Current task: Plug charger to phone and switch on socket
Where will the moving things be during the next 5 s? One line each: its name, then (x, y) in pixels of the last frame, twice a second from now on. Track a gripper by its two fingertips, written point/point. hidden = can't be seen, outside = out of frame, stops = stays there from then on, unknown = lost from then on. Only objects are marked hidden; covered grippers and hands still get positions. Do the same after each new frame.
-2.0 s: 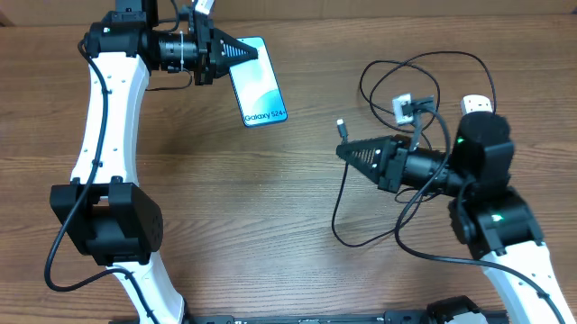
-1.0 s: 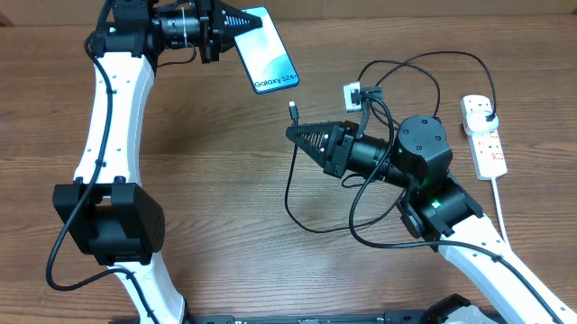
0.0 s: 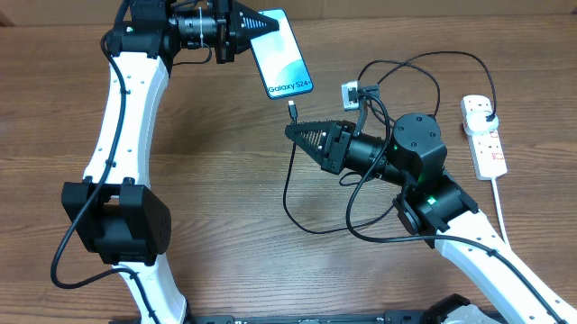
robot's left gripper: (275, 26)/(275, 25) (275, 27)/(275, 26) (276, 27)/(276, 27) (276, 27)/(276, 27) (276, 28)/(276, 27) (276, 28)/(276, 27) (276, 28)/(276, 27) (279, 29)/(279, 28) (279, 29)/(279, 28) (280, 30)/(280, 29) (290, 34)/(290, 33)

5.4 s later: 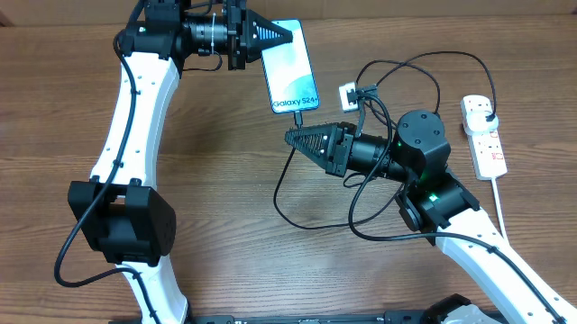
Galaxy smartphone with blue screen: (288, 67) (288, 67) (289, 68) (286, 67) (279, 94) (270, 118) (255, 129) (244, 137) (242, 140) (243, 141) (247, 141)
black charger cable plug: (298, 118) (298, 119) (298, 121) (296, 121) (287, 140) (277, 158) (261, 167) (250, 173) stops
robot's left gripper: (290, 37)/(290, 37) (290, 37)/(290, 37) (290, 38)/(290, 38) (285, 38)/(285, 38) (275, 67)/(275, 67) (269, 101)/(269, 100) (249, 112)/(250, 112) (244, 120)/(245, 120) (242, 124)/(247, 121) (238, 126)/(247, 122) (235, 126)/(248, 121)
robot's right gripper: (290, 133)/(290, 133) (291, 134)/(291, 134) (293, 132)/(297, 131) (292, 129)/(305, 125) (292, 136)/(309, 135) (293, 144)/(313, 144) (295, 144)/(316, 146) stops

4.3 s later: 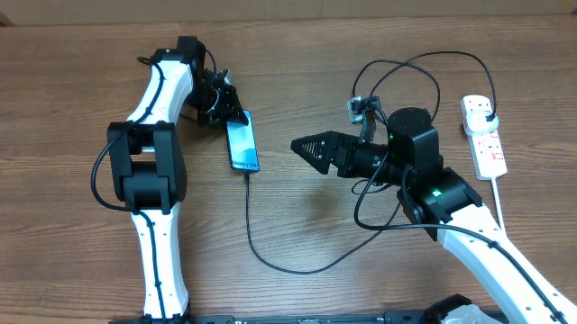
robot's left gripper: (239, 126)/(246, 122) (236, 126)/(247, 121) (235, 126)/(248, 121) (232, 126)/(249, 119) (181, 63)/(206, 53) (152, 20)/(198, 8) stops
robot's right gripper: (295, 145)/(317, 148) (295, 146)/(317, 148) (295, 146)/(317, 148) (295, 146)/(317, 149) (301, 159)/(326, 161) (362, 160)/(364, 161) (482, 128)/(482, 128) (515, 118)/(515, 118) (509, 126)/(509, 126) (504, 133)/(504, 133) (503, 134)/(503, 134)

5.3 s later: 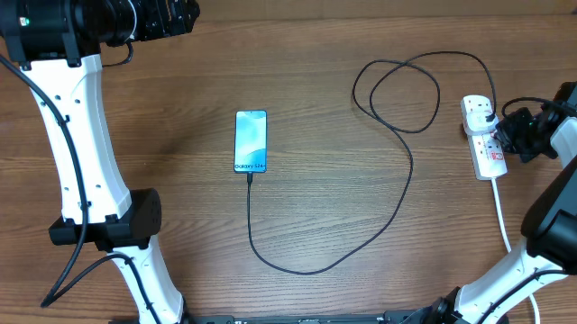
robot's right gripper: (499, 135)/(499, 135) (498, 133)/(498, 133) (497, 133)/(497, 133) (495, 134)/(495, 134) (494, 134)/(494, 134) (491, 136)/(491, 136) (492, 135)/(492, 135) (523, 122)/(523, 122) (524, 93)/(526, 95) (490, 117)/(518, 133) (464, 190)/(511, 215)

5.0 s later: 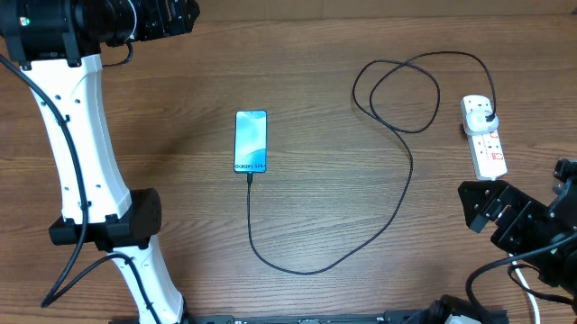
robot's left gripper: (148, 22)/(195, 10) (148, 22)/(195, 10) (148, 22)/(195, 10) (148, 22)/(195, 10) (148, 22)/(195, 10) (148, 22)/(195, 10) (148, 22)/(195, 10) (148, 22)/(195, 10) (152, 25)/(199, 13) (138, 87)/(190, 75) (142, 148)/(193, 139)
robot's right gripper: (464, 190)/(511, 215) (475, 174)/(525, 198) (455, 158)/(509, 163) (431, 169)/(482, 166) (412, 181)/(458, 174) (407, 184)/(453, 178) stops

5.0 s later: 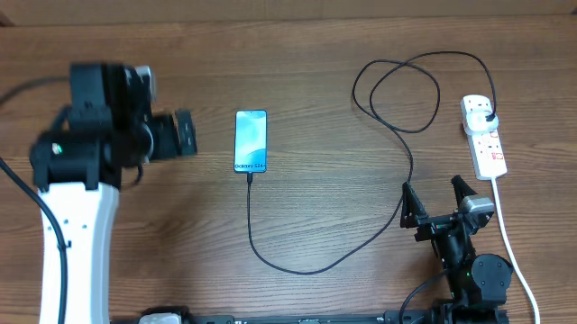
robot's left gripper: (142, 148)/(193, 139) (137, 169)/(188, 161) (149, 189)/(196, 183) (155, 198)/(200, 193) (148, 193)/(195, 188) stops

